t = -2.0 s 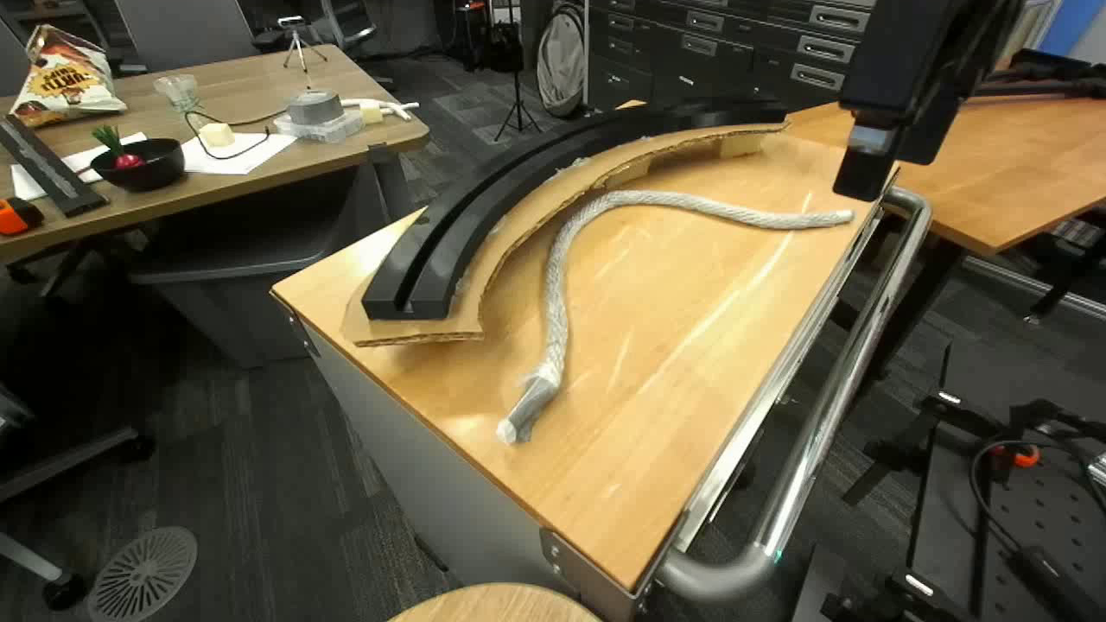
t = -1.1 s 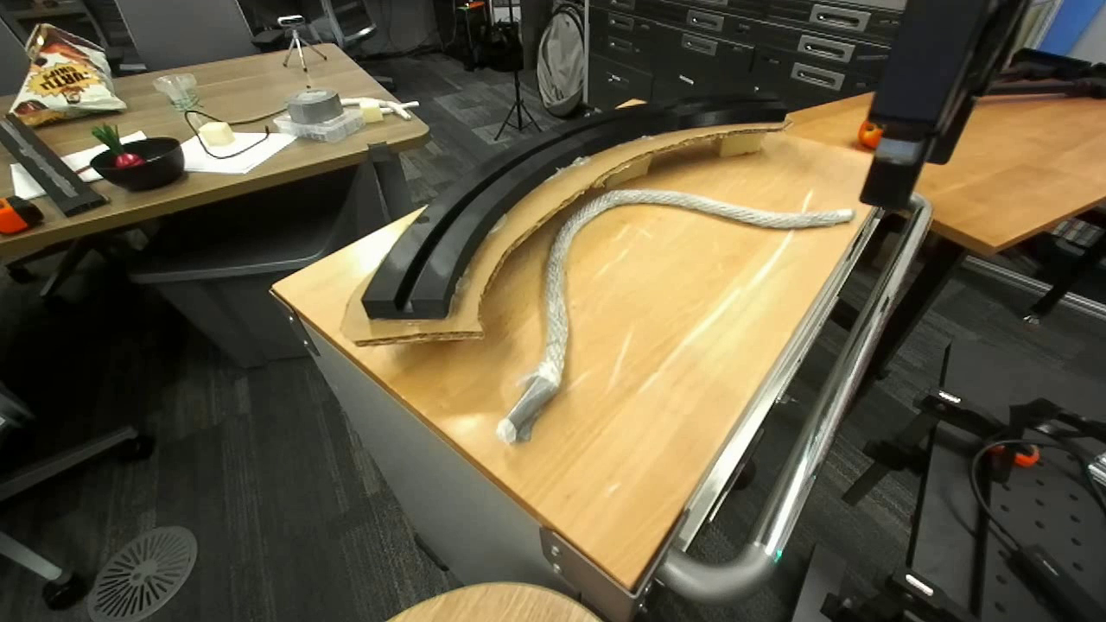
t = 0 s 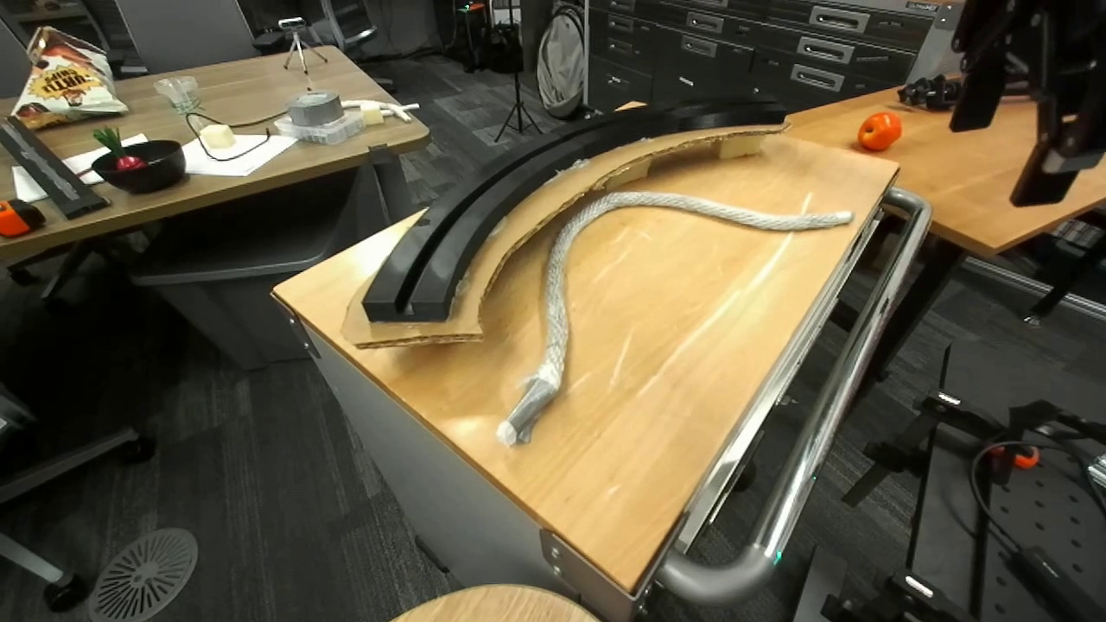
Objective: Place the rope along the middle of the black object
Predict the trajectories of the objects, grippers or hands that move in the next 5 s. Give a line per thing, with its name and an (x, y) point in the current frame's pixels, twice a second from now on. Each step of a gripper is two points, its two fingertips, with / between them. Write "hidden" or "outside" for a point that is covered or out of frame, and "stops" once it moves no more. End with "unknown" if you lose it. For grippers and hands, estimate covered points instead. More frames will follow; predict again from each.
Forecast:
gripper: (968, 126)/(1029, 195) (949, 60)/(1070, 129) (931, 59)/(1068, 124) outside/(1053, 32) (835, 8)/(929, 56) (748, 114)/(777, 149) (708, 144)/(728, 171) (764, 185)/(819, 210) (713, 176)/(746, 208) (688, 160)/(702, 199) (682, 193)/(691, 224)

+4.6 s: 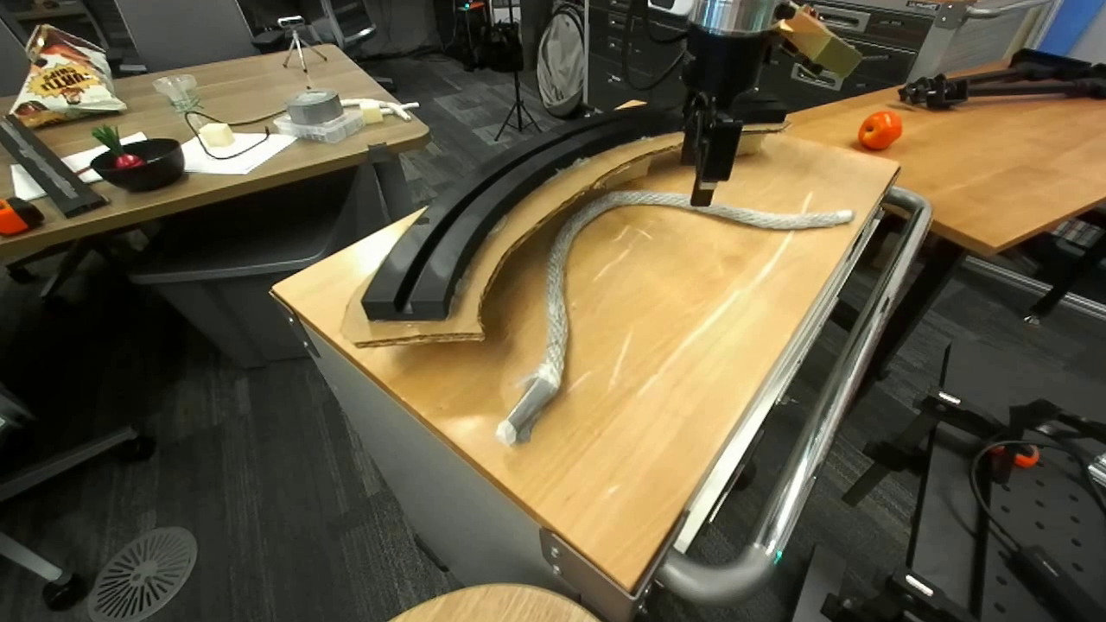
white braided rope: (605, 202) (603, 204) (602, 205) (603, 194) (610, 175) (600, 152) (589, 129) (584, 120) (597, 133) (611, 132) (623, 120)
gripper: (687, 167)/(699, 206) (682, 197)/(690, 225) (681, 207)/(682, 213) (682, 193)/(683, 198) (694, 140)/(695, 146) (690, 51)/(692, 57) (651, 38)/(654, 43) (640, 43)/(643, 47) (647, 73)/(651, 77) (651, 71)/(654, 75) (660, 45)/(664, 49)

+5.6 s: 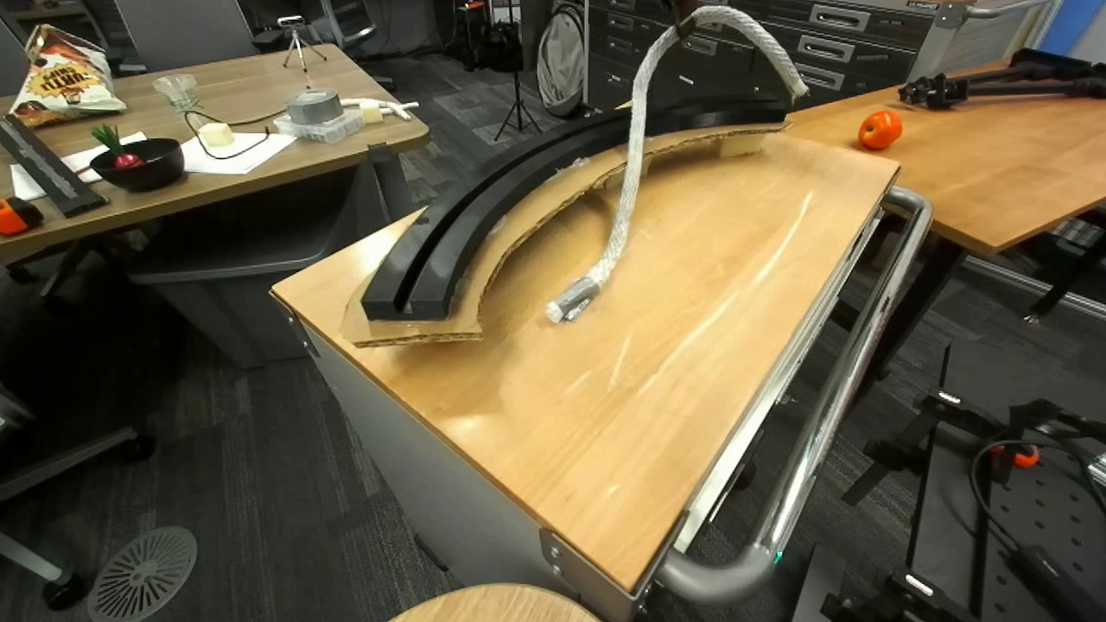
white braided rope: (639, 102) (631, 108) (624, 123) (617, 137) (622, 147) stops
gripper: (682, 28)/(686, 33) (669, 32)/(672, 37) (657, 51)/(661, 55) (642, 67)/(654, 73) (641, 71)/(667, 76) (679, 50)/(741, 33) (644, 90)/(690, 97) (639, 106)/(681, 118) (606, 110)/(634, 148) (688, 98)/(727, 148) (689, 107)/(728, 156)

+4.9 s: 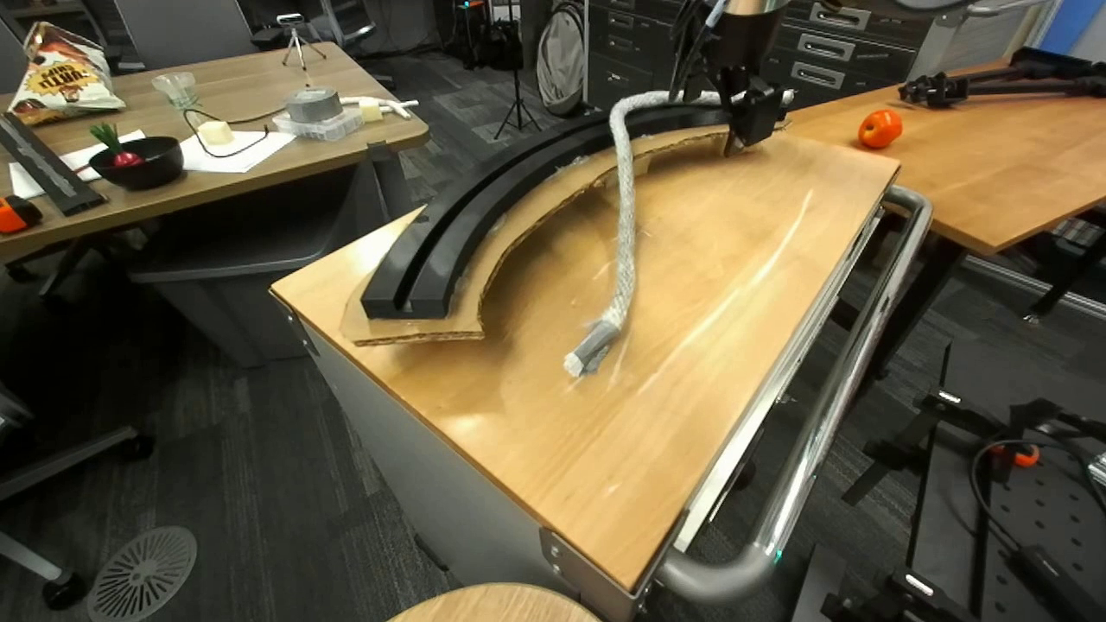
gripper: (689, 105)/(729, 154) (650, 81)/(691, 137) (646, 50)/(701, 119) (661, 73)/(720, 139) (661, 73)/(721, 140) (649, 116)/(723, 175) (675, 227)/(790, 259) (653, 239)/(762, 273) (627, 278)/(716, 314) (601, 298)/(638, 318) (584, 313)/(611, 328)

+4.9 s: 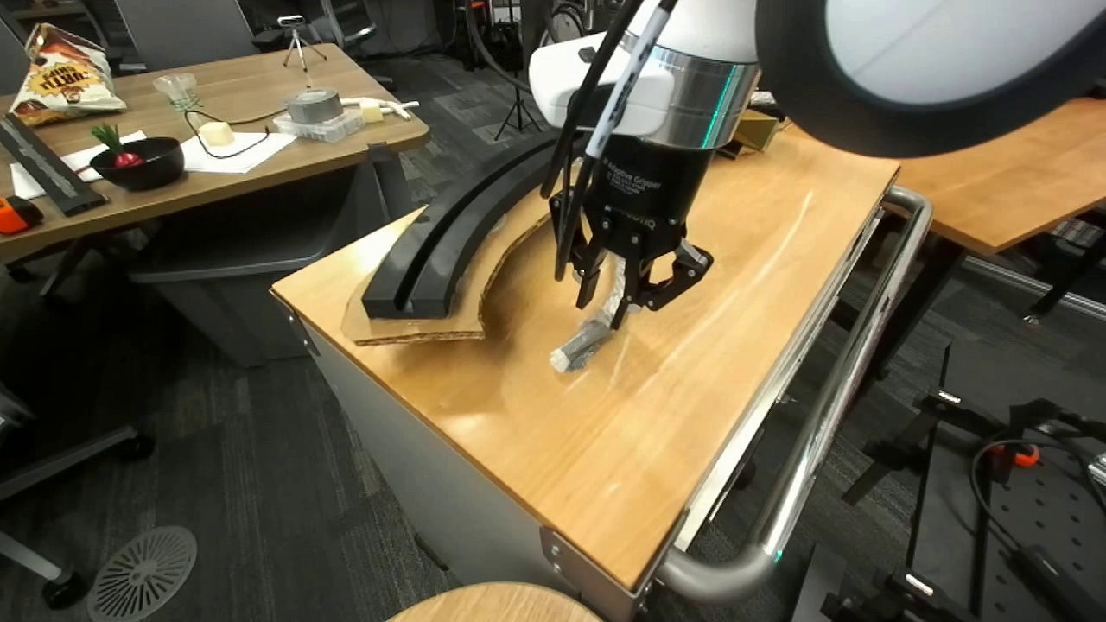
white braided rope: (622, 147) (620, 147) (623, 147) (627, 146) (619, 134) (593, 107) (572, 119) (558, 134) (556, 139) stops
gripper: (584, 307)/(617, 326) (591, 319)/(598, 323) (588, 298)/(596, 302) (574, 182)/(582, 187) (555, 126)/(563, 131) outside/(487, 4) outside (410, 53)/(419, 58) (408, 72)/(418, 75) (428, 103)/(438, 105) (408, 125)/(419, 126)

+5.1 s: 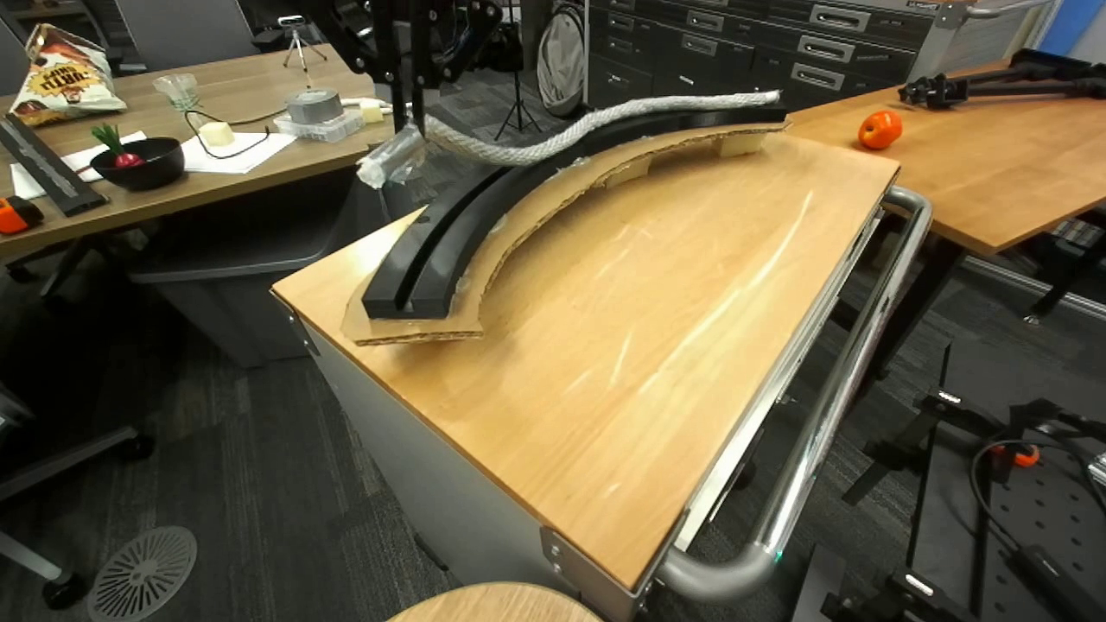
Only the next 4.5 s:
gripper: (408, 138)/(418, 139) (411, 169)/(460, 168) (380, 137)/(489, 138) (475, 58)/(536, 61) (490, 59)/(576, 63) (522, 71)/(600, 78) (521, 86)/(577, 107) (528, 113)/(581, 133) (542, 148)/(578, 161) (555, 158)/(562, 161)

